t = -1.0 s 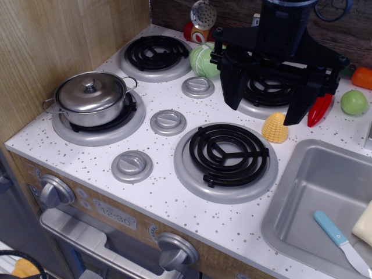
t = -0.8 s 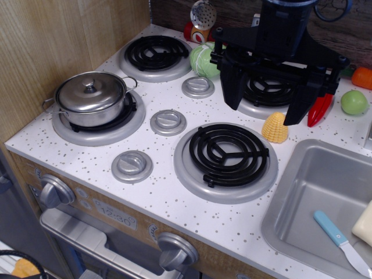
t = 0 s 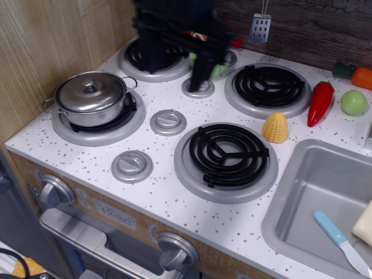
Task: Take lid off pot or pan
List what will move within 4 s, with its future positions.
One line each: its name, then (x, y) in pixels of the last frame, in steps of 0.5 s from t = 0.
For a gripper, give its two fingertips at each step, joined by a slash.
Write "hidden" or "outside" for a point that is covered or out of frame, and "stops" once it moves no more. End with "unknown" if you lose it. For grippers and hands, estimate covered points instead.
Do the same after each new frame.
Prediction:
steel pot lid: (91, 92) (91, 92) (91, 92) (91, 92) (91, 92) (91, 94) (94, 85) (125, 89) (172, 121)
black robot gripper: (151, 72)/(194, 90) (97, 67)/(128, 84) (81, 69)/(105, 85) (77, 79)/(97, 94) (78, 78)/(95, 92) (84, 87)/(93, 96) (89, 80)/(96, 87) (121, 81)/(128, 89) (168, 112)/(175, 119)

